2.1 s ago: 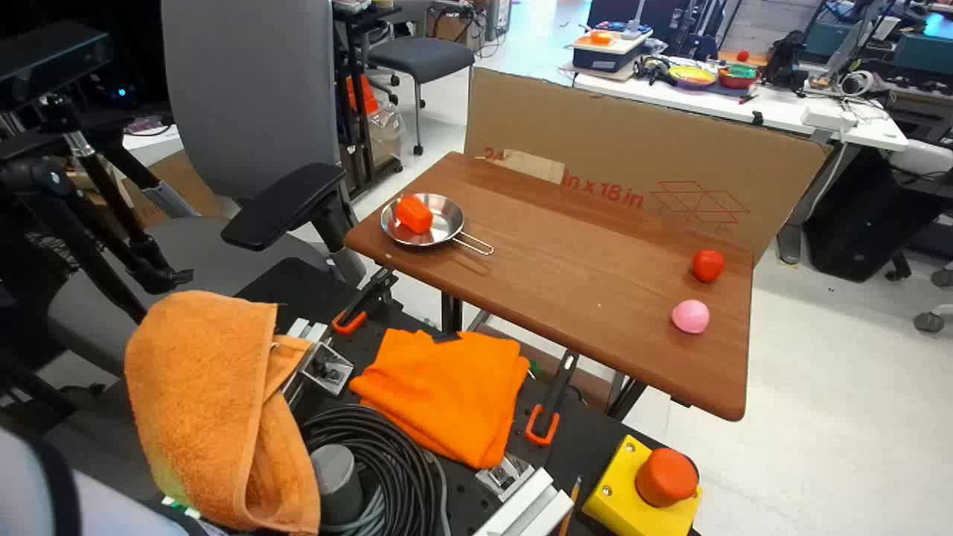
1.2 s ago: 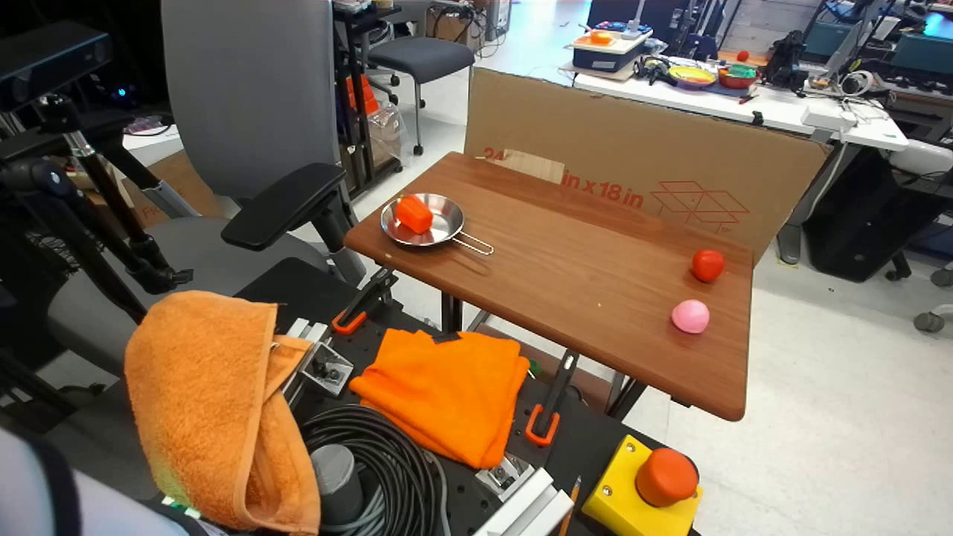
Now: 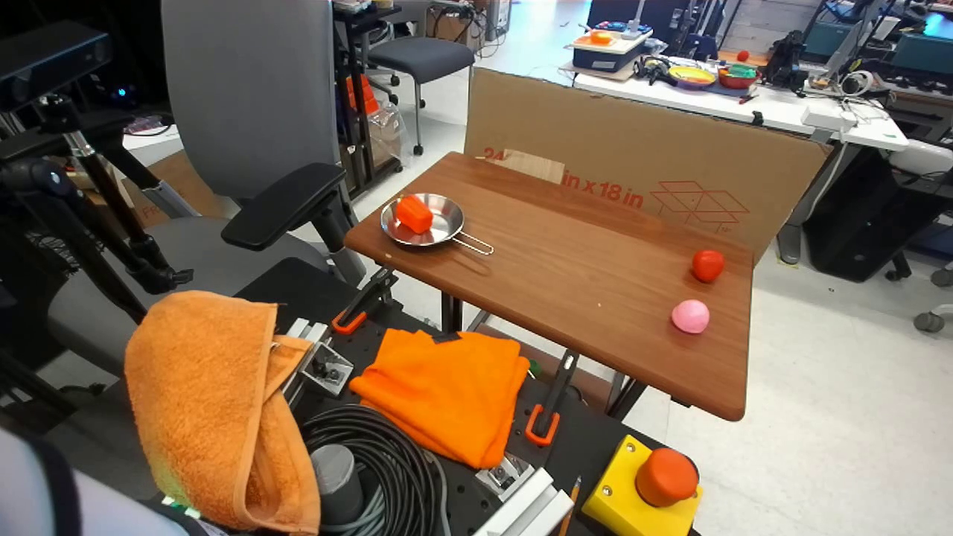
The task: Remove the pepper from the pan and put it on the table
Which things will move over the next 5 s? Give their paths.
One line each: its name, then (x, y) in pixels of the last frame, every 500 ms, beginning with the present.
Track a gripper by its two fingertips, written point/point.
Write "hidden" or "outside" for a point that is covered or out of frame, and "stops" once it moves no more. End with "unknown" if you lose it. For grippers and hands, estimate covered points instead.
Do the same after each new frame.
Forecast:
gripper: outside outside outside outside outside outside outside outside outside outside (435, 32)/(317, 20)

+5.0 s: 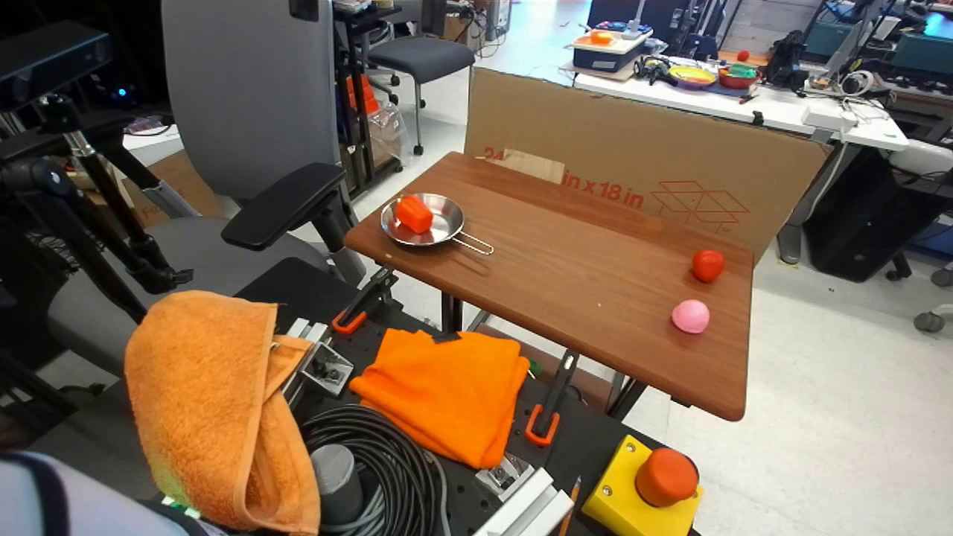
gripper: (435, 32)/(317, 20) (462, 69)/(348, 62) (465, 138)/(356, 117) (474, 158)/(366, 137) (512, 98)/(410, 106) (519, 102)/(424, 108) (514, 102)/(415, 104) (509, 106)/(415, 110) (514, 100)/(427, 114) (522, 117)/(432, 127) (526, 146)/(437, 150)

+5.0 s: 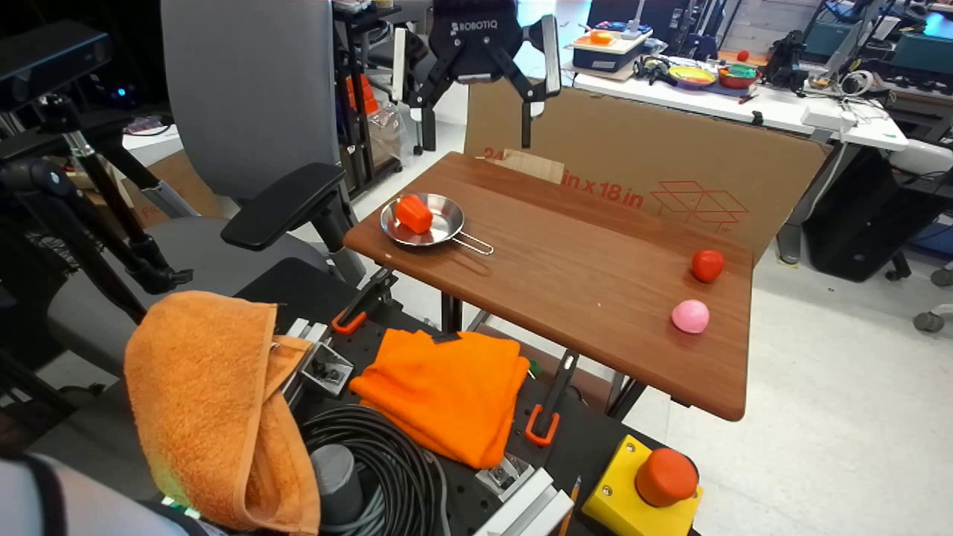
gripper: (526, 146)/(437, 150) (531, 155)/(447, 156) (522, 90)/(438, 110) (505, 87)/(423, 112) (493, 110)/(408, 121) (475, 116)/(392, 120) (484, 102)/(402, 120) (494, 117)/(409, 130) (472, 137)/(389, 138) (475, 123)/(392, 125) (477, 88)/(399, 100)

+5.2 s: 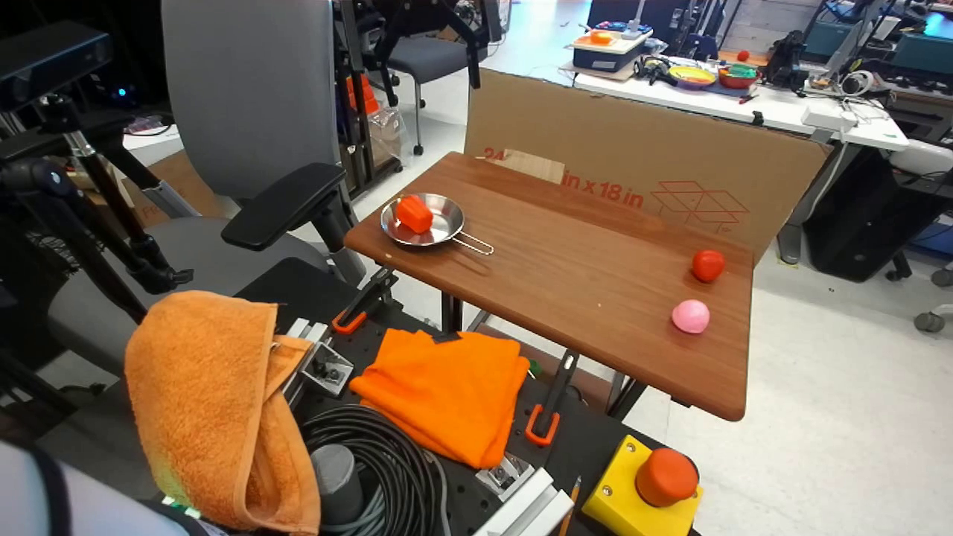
gripper: (473, 85)/(398, 102) (476, 107)/(403, 126) (481, 127)/(406, 143) (483, 147)/(408, 161) (487, 170)/(413, 182) (501, 163)/(424, 173) (498, 170)/(420, 169) (488, 168)/(411, 164) (489, 161)/(412, 159) stops

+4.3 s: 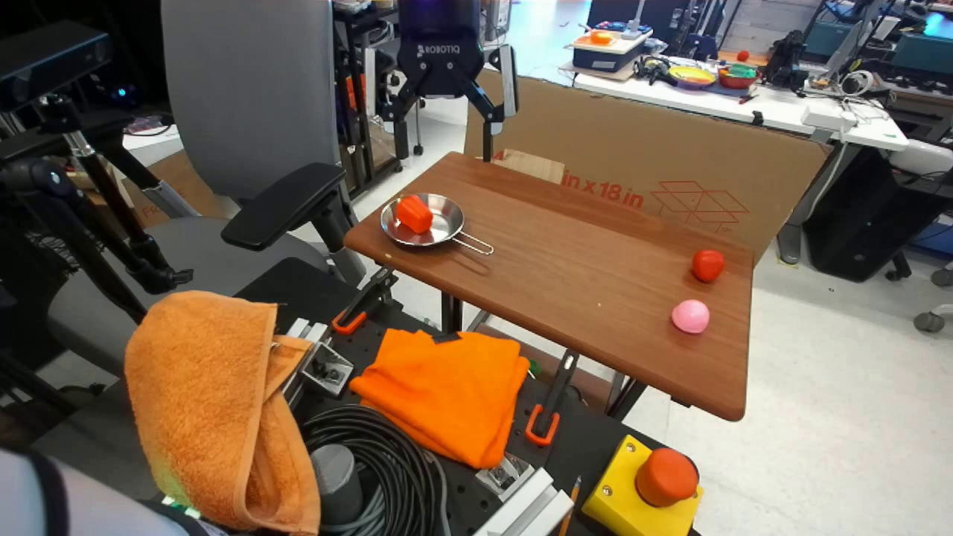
gripper: (487, 158)/(409, 158) (486, 158)/(407, 158) (493, 146)/(417, 153) (491, 142)/(421, 158) (500, 154)/(427, 173) (504, 178)/(425, 191) (501, 178)/(422, 185) (500, 134)/(421, 144) (500, 115)/(420, 127) stops

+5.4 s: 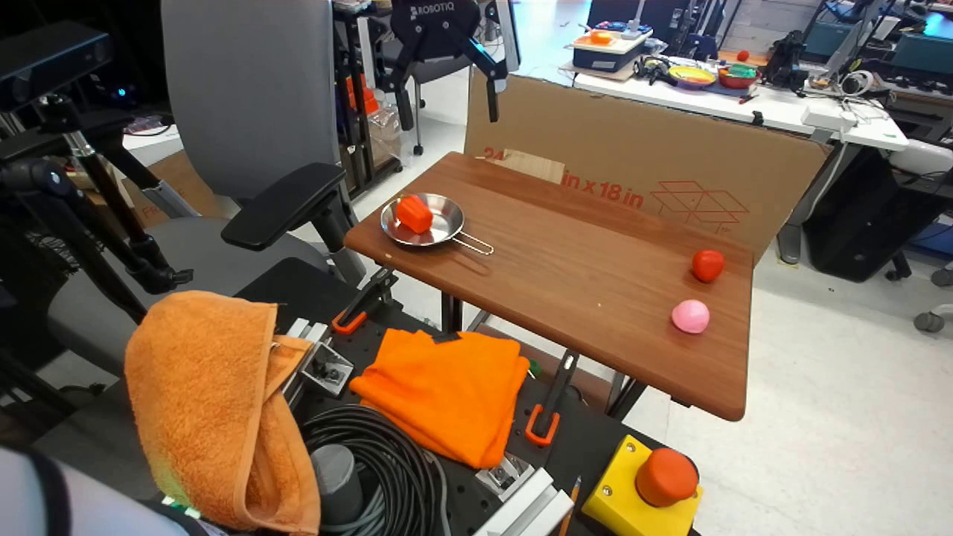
gripper: (493, 118)/(415, 127) (493, 118)/(415, 127) (489, 121)/(411, 131) (487, 128)/(409, 137) (488, 127)/(410, 136) (487, 118)/(413, 130) (493, 122)/(419, 137) (497, 134)/(421, 148) (490, 121)/(418, 138) stops

